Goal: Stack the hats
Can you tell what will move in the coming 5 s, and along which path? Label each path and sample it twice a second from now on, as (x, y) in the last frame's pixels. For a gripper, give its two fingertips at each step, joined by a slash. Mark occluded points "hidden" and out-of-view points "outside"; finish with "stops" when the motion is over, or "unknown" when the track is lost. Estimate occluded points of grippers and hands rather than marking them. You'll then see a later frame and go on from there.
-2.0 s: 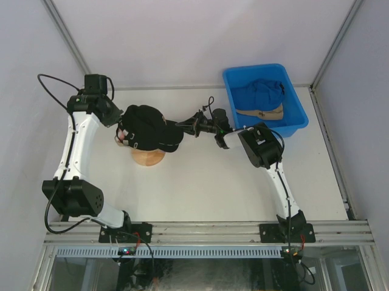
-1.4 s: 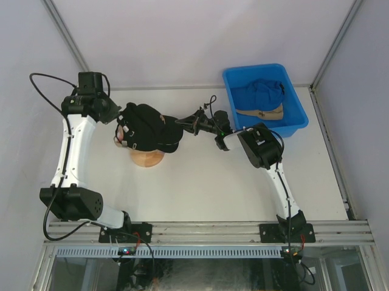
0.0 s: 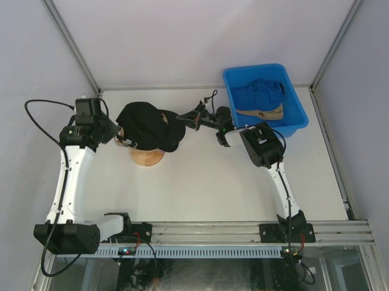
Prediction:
black cap with gold logo: (150, 125) (149, 125) (148, 125) (147, 126) (147, 126) (144, 127) (142, 128) (142, 128) stops
robot's left gripper: (115, 131)/(115, 131) (114, 132)/(114, 132) (114, 132)/(114, 132) (114, 133)/(114, 133) (114, 134)/(114, 134) (112, 139)/(112, 139) (111, 140)/(111, 140) stops
robot's right gripper: (178, 118)/(178, 118) (177, 119)/(177, 119) (176, 122)/(176, 122) (176, 124)/(176, 125) (176, 124)/(176, 124) (186, 140)/(189, 143) (191, 129)/(194, 133) (172, 120)/(175, 125) (171, 125)/(174, 129) (168, 127)/(171, 131) (173, 139)/(173, 140)

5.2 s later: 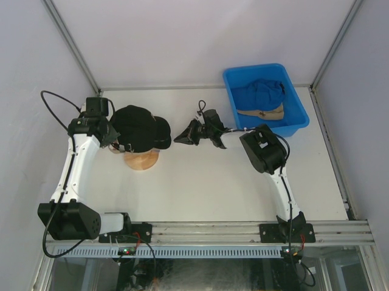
black cap with gold logo: (139, 128) (139, 128) (137, 128) (137, 128) (136, 129) (136, 129) (137, 128) (141, 125) (144, 122) stops
wooden hat stand: (142, 155) (142, 155) (141, 156) (140, 156) (140, 156) (140, 156) (140, 155) (142, 151) (143, 147) stops
robot's left gripper: (110, 142)/(110, 142) (104, 146)/(111, 142) (101, 148)/(108, 142) (100, 149)/(108, 143) (99, 149)/(108, 141) (102, 147)/(107, 141) (107, 145)/(111, 142) (110, 131)/(114, 127) stops
robot's right gripper: (174, 141)/(174, 141) (177, 130)/(179, 133) (176, 129)/(179, 132) (174, 119)/(177, 122) (157, 90)/(162, 91) (168, 113)/(173, 115) (168, 114)/(173, 118) (173, 121)/(177, 125) (171, 122)/(175, 127) (173, 121)/(173, 122) (173, 116)/(173, 117)

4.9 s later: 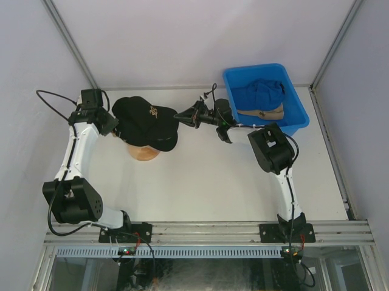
robot's left gripper: (111, 129)/(115, 126) (111, 130)/(114, 127) (111, 131)/(113, 128) (111, 131)/(113, 129) (111, 131)/(113, 129) (110, 135)/(112, 133) (105, 138)/(111, 132) (100, 140)/(107, 133) (99, 140)/(105, 133) (99, 142)/(105, 134) (92, 144)/(98, 135)
robot's right gripper: (174, 118)/(174, 119) (176, 121)/(176, 122) (176, 128)/(177, 128) (176, 131)/(177, 131) (176, 135)/(177, 135) (181, 150)/(181, 151) (186, 142)/(189, 145) (183, 130)/(187, 134) (179, 122)/(182, 126) (182, 122)/(186, 126) (214, 77)/(223, 81)

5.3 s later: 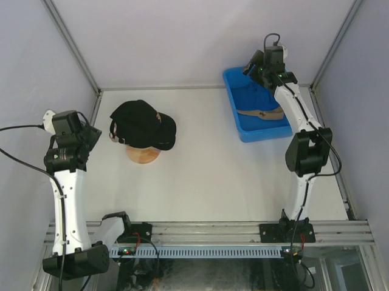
blue cap: (258, 95) (258, 95) (258, 95) (260, 93) (259, 83) (237, 76) (198, 74) (167, 86) (153, 93) (143, 91) (124, 83)
robot's left gripper: (90, 140)/(95, 131) (97, 124)/(102, 116) (100, 119)/(105, 111) (98, 119)/(103, 111) (102, 117)/(108, 109) (124, 104)/(128, 96) (144, 98)/(143, 90) (147, 90)/(138, 84) (133, 84)/(123, 83) (127, 82)/(127, 82) (113, 74)/(113, 74)
robot's right gripper: (243, 71)/(255, 79) (251, 87)/(264, 96) (258, 99)/(264, 103) (260, 100)/(260, 100) (266, 73)/(267, 73) (244, 67)/(244, 67) (213, 61)/(213, 61) (187, 66)/(186, 66) (174, 72)/(173, 72) (180, 67)/(180, 68) (175, 92)/(176, 99)

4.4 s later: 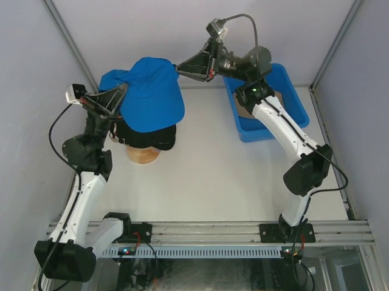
blue cap: (146, 93) (125, 83) (114, 83) (109, 81) (104, 82) (103, 84) (114, 98) (124, 98) (110, 107) (121, 104) (129, 104)
robot's left gripper: (127, 83)/(127, 83) (112, 73)/(112, 73) (111, 75)/(111, 75) (109, 73)/(109, 73) (108, 76)/(108, 76) (103, 83)/(103, 83) (106, 110)/(109, 108) (92, 121)/(96, 118) (76, 132)/(80, 125) (66, 139)/(68, 131) (75, 132)/(78, 123)
robot's right gripper: (176, 67)/(176, 68) (178, 89)/(179, 95) (162, 94)/(161, 104) (150, 99)/(149, 111) (143, 92)/(142, 106) (142, 96)/(142, 96) (143, 93)/(143, 94) (148, 90)/(148, 91) (136, 99)/(136, 100) (139, 108)/(138, 109) (160, 93)/(160, 93)

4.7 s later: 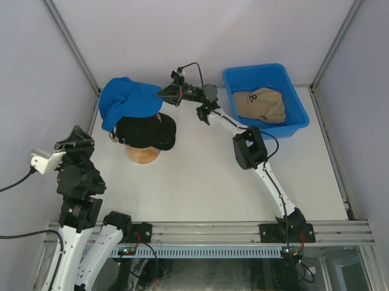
blue cap: (128, 102) (130, 105) (134, 108) (138, 111) (139, 114) (142, 118) (144, 121) (145, 123) stops
robot's left gripper: (72, 134)/(76, 126) (80, 130)/(84, 121) (80, 131)/(85, 119) (84, 131)/(90, 119) (85, 130)/(91, 118) (84, 132)/(90, 119) (84, 132)/(90, 119) (87, 132)/(93, 119) (88, 131)/(94, 119) (84, 133)/(90, 120) (81, 136)/(87, 123)
robot's right gripper: (154, 97)/(154, 97) (161, 103)/(161, 103) (162, 106)/(162, 106) (170, 110)/(170, 110) (173, 117)/(172, 117) (177, 121)/(176, 121) (178, 125)/(177, 125) (178, 128)/(178, 128) (183, 120)/(182, 137) (185, 116)/(188, 133) (184, 107)/(197, 116)

